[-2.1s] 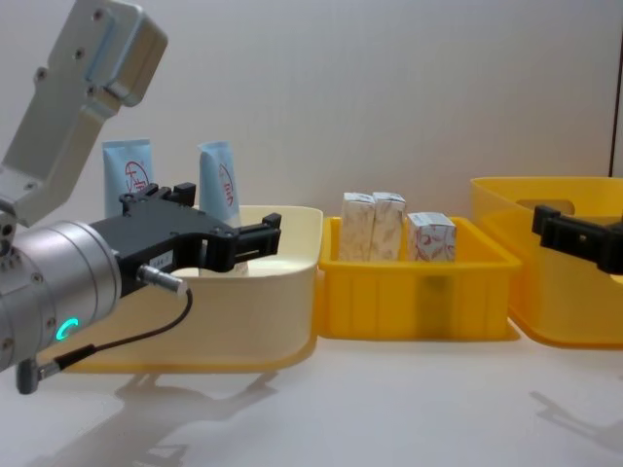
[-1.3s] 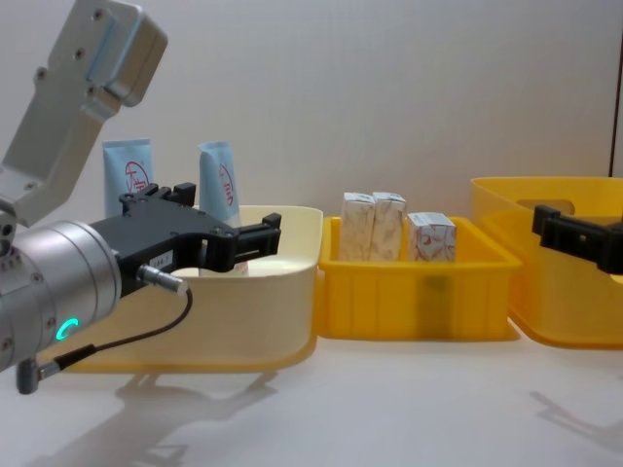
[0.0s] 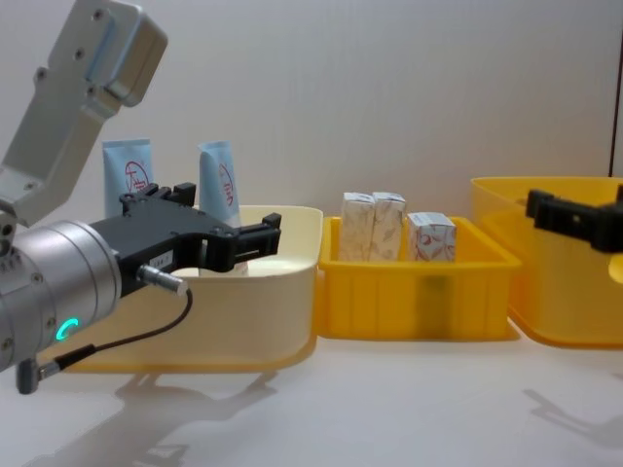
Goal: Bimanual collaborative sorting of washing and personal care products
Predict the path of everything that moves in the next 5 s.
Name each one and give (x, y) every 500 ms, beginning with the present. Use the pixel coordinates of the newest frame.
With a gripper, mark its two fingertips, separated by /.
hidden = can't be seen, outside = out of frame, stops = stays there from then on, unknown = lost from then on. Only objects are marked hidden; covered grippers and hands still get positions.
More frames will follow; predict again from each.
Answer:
white carton with red pattern and blue logo: (431, 268) (431, 268) (431, 268) (431, 268) (431, 268) (430, 267) (424, 267) (419, 267) (415, 257) (408, 192) (459, 97)
right gripper: (532, 204)/(621, 197) (493, 157)/(560, 156) (433, 178)/(484, 170) (404, 205)/(445, 193) (383, 223)/(430, 210) (376, 231)/(428, 219) (383, 231)/(427, 221) (389, 231)/(426, 223) (389, 221)/(423, 214) (384, 156)/(416, 148) outside

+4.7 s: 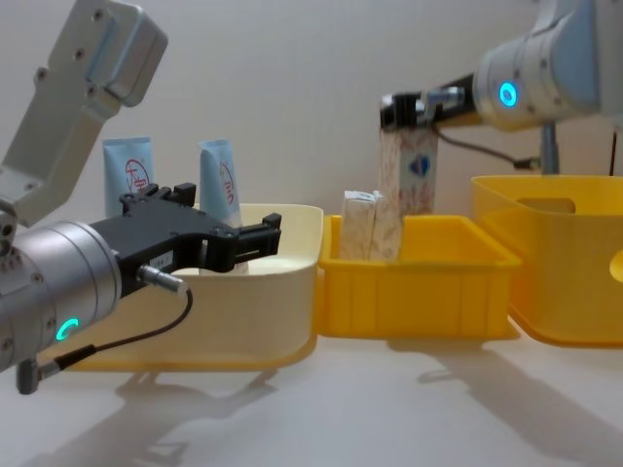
white carton with red pattern and blue logo: (408, 156) (494, 58) (576, 12) (614, 65) (586, 171) (575, 244) (563, 257) stops
left gripper: (188, 194)/(274, 229) (188, 194)/(274, 229) (188, 194)/(274, 229) (188, 194)/(274, 229) (188, 194)/(274, 229) (188, 194)/(274, 229) (185, 193)/(270, 228) (162, 190)/(246, 223) (156, 183)/(236, 214) (161, 179)/(237, 208) (166, 178)/(240, 205)
right gripper: (386, 118)/(417, 110) outside outside outside (569, 102)/(613, 98) (543, 128)/(593, 122) (536, 136)/(585, 129) stops

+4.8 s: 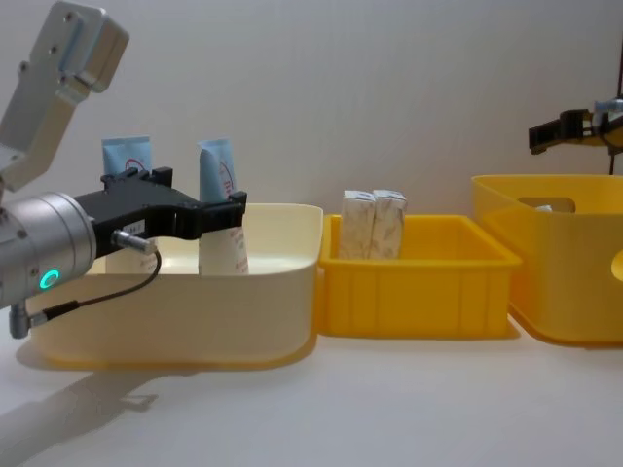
blue and white cleanser tube: (222, 234) (222, 234) (222, 234) (222, 234) (222, 234) (224, 234) (232, 233) (232, 233) (231, 231) (229, 217) (225, 140)
left gripper: (165, 178)/(239, 205) (167, 177)/(240, 204) (168, 176)/(241, 203) (180, 178)/(248, 203) (191, 180)/(255, 203) (205, 183)/(258, 202) (225, 190)/(247, 197) (231, 191)/(244, 195) (230, 190)/(244, 194) (228, 176)/(242, 180) (223, 93)/(237, 98)

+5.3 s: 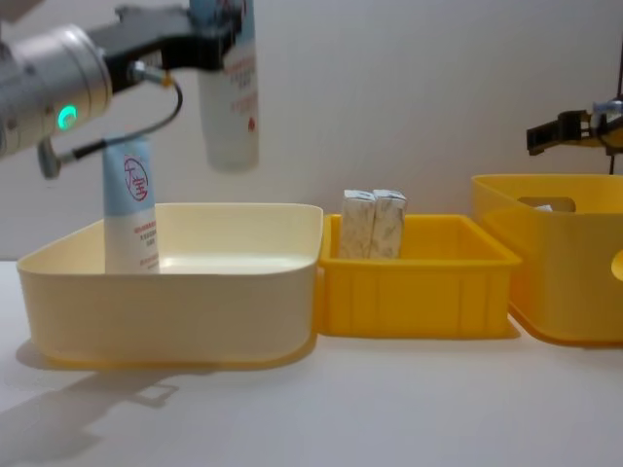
blue and white cleanser tube: (227, 74) (237, 20) (242, 12) (245, 10) (242, 10) (247, 13) (250, 17) (252, 21) (255, 23) stops
left gripper: (222, 17)/(237, 21) (224, 0)/(239, 0) (228, 0)/(243, 0) (230, 0)/(245, 0) (227, 0)/(242, 0) (230, 0)/(246, 0) (233, 0)/(249, 0) (236, 0)/(251, 0) stops
right gripper: (531, 141)/(580, 133) (498, 131)/(535, 118) (445, 112)/(486, 97) (404, 116)/(449, 99) (363, 133)/(419, 103) (306, 126)/(357, 100) (278, 101)/(330, 78) (255, 82)/(308, 60) (248, 84)/(298, 54) (237, 89)/(286, 57) (231, 89)/(275, 61)

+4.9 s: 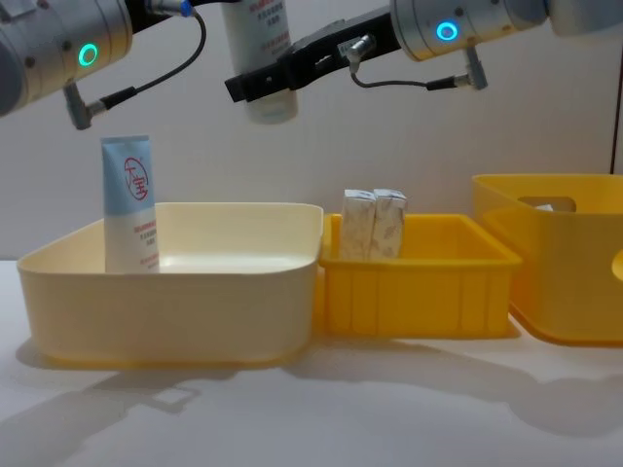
blue and white cleanser tube: (256, 25) (254, 26) (253, 26) (252, 28) (306, 20) (359, 12) (439, 19) (537, 45) (583, 75) (579, 126) (554, 206)
left gripper: (239, 0)/(255, 0) (238, 0)/(254, 0) (238, 0)/(254, 0) (221, 0)/(266, 0) (214, 0)/(270, 0) (207, 0)/(274, 0) stops
right gripper: (231, 90)/(278, 59) (232, 87)/(262, 67) (231, 87)/(260, 68) (230, 88)/(259, 69) (283, 81)/(311, 64) (336, 75)/(364, 59) (417, 82)/(445, 68) (517, 102)/(548, 90) (567, 127)/(599, 117) (564, 143)/(608, 133) (553, 148)/(612, 137)

